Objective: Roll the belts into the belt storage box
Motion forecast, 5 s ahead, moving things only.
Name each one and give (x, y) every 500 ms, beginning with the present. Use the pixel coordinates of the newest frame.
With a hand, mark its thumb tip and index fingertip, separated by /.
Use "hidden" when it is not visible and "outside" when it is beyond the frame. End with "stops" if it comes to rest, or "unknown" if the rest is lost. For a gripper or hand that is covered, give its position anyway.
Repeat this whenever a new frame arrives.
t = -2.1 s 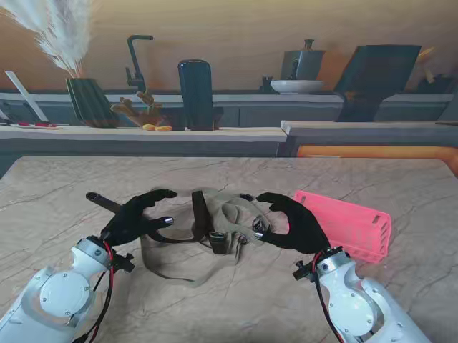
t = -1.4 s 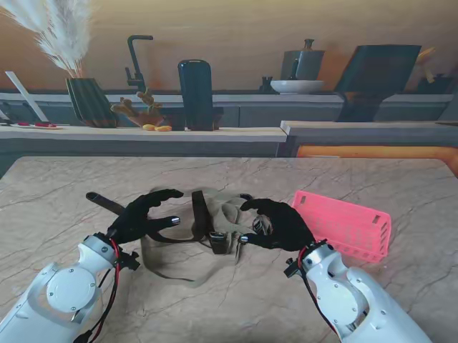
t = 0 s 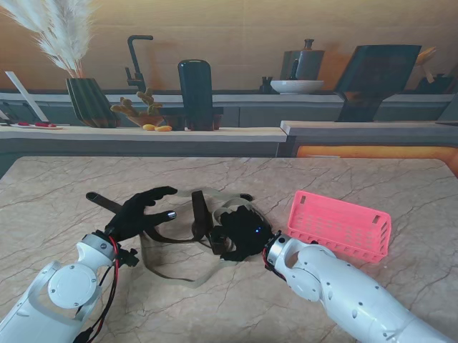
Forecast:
left hand: (174, 214)/(177, 191) (174, 214)/(177, 191) (175, 214)/(178, 191) (176, 214)/(180, 191) (191, 217)/(195, 189) (210, 219)/(212, 186) (219, 217)/(217, 185) (223, 215)/(220, 192) (228, 215)/(224, 196) (230, 214)/(227, 199) (230, 212)/(227, 199)
right hand: (222, 257)/(213, 234) (221, 257)/(214, 236) (222, 247)/(216, 230) (222, 229)/(218, 219) (223, 214)/(221, 204) (223, 199)/(222, 189) (214, 193)/(214, 183) (213, 191)/(213, 181) (216, 188)/(217, 179) (221, 186)/(222, 177) (222, 186)/(224, 177)

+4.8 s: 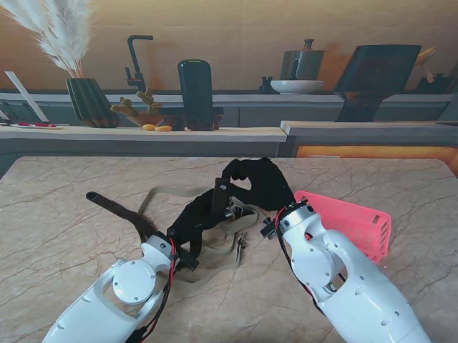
left hand: (230, 213)/(228, 199) (230, 211)/(227, 199) (229, 210)/(227, 200) (227, 209)/(225, 202) (224, 208)/(223, 206) (226, 212)/(225, 215) (227, 212)/(226, 217) (222, 206)/(230, 218) (220, 209)/(230, 218) (219, 214)/(228, 217) (222, 219)/(228, 214)
right hand: (222, 186)/(223, 178) (223, 184)/(225, 175) (225, 182)/(229, 173) (234, 188)/(234, 173) (237, 198)/(226, 176) (230, 201)/(216, 185) (226, 203)/(215, 196) (224, 202)/(216, 196) (233, 198)/(226, 192) (245, 194)/(238, 187) (250, 188)/(243, 181)

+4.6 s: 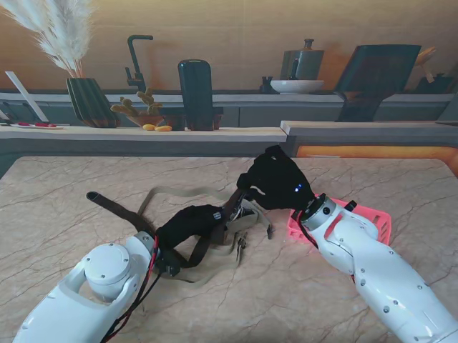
dark brown belt: (181, 227) (182, 225) (183, 223) (182, 222) (181, 221) (180, 220) (178, 219) stops
left hand: (219, 215)/(228, 217) (223, 220)/(228, 213) (227, 224)/(228, 210) (225, 221)/(224, 205) (222, 217)/(219, 200) (220, 212)/(215, 195) (218, 206)/(213, 188) (216, 203)/(208, 178) (216, 202)/(211, 178) (218, 202)/(216, 179) (218, 202)/(216, 182)
right hand: (247, 193)/(240, 186) (251, 186)/(244, 180) (256, 180)/(248, 173) (255, 180)/(248, 173) (253, 182)/(248, 175) (250, 184)/(245, 177) (244, 186)/(240, 179) (241, 187)/(238, 179) (236, 189)/(234, 181) (231, 191)/(229, 182) (227, 194)/(224, 183)

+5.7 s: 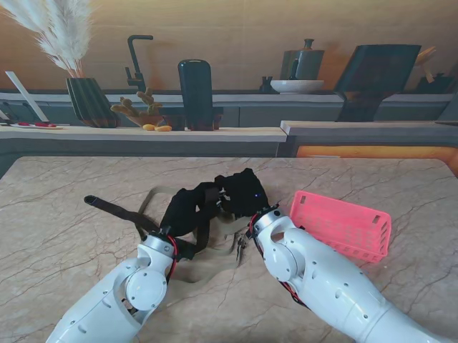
left hand: (219, 203)/(217, 186) (219, 204)/(214, 186) (218, 205)/(211, 187) (220, 207)/(209, 186) (222, 210)/(213, 184) (219, 200)/(215, 188) (217, 195)/(214, 186) (229, 197)/(222, 186) (230, 203)/(226, 191) (230, 210)/(230, 198) (221, 208)/(231, 199)
right hand: (223, 198)/(217, 184) (222, 199)/(215, 184) (220, 202)/(213, 185) (218, 210)/(210, 187) (219, 216)/(209, 191) (215, 217)/(211, 193) (211, 222)/(214, 195) (227, 211)/(224, 193) (234, 214)/(231, 190) (231, 220)/(230, 184) (225, 210)/(219, 187)

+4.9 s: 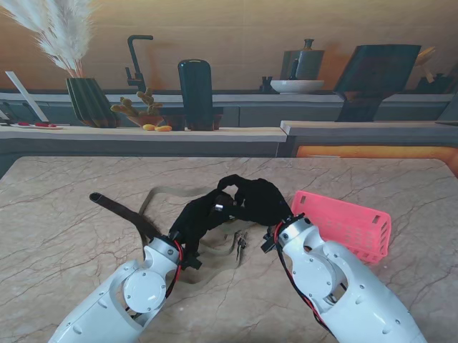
left hand: (221, 208)/(231, 199) (218, 206)/(230, 199) (214, 205)/(228, 200) (216, 202)/(228, 199) (217, 207)/(228, 199) (217, 205)/(228, 199) (216, 205)/(227, 200) (216, 207)/(225, 200) (222, 212)/(225, 195) (224, 214)/(224, 189) (215, 202)/(219, 187)
right hand: (225, 209)/(219, 187) (225, 211)/(219, 188) (225, 213)/(218, 189) (223, 213)/(215, 189) (226, 214)/(219, 189) (230, 221)/(224, 192) (224, 216)/(219, 190) (222, 212)/(217, 191) (227, 207)/(222, 191) (232, 204)/(229, 192) (244, 203)/(240, 195)

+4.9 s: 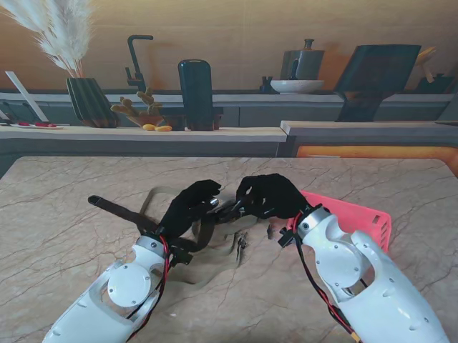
dark brown belt: (180, 222) (184, 218) (190, 212) (194, 210) (195, 209) (195, 208) (196, 209) (198, 215) (199, 223) stops
grey canvas belt: (209, 230) (209, 230) (210, 232) (210, 233) (210, 234) (210, 234) (211, 234) (213, 236) stops
left hand: (216, 202)/(220, 186) (212, 202)/(210, 187) (217, 224)/(219, 211) (221, 234)/(224, 220) (224, 241)/(225, 221) (225, 241)/(225, 220) (223, 236)/(223, 220) (227, 229)/(225, 215) (226, 217)/(224, 207) (224, 211)/(222, 203) (222, 205)/(221, 200)
right hand: (242, 204)/(238, 197) (255, 199)/(251, 191) (268, 190)/(263, 181) (272, 185)/(267, 176) (270, 181)/(266, 171) (270, 178)/(266, 168) (269, 178)/(265, 169) (259, 190)/(254, 179) (250, 203)/(243, 191) (250, 211)/(242, 198) (250, 220)/(241, 206)

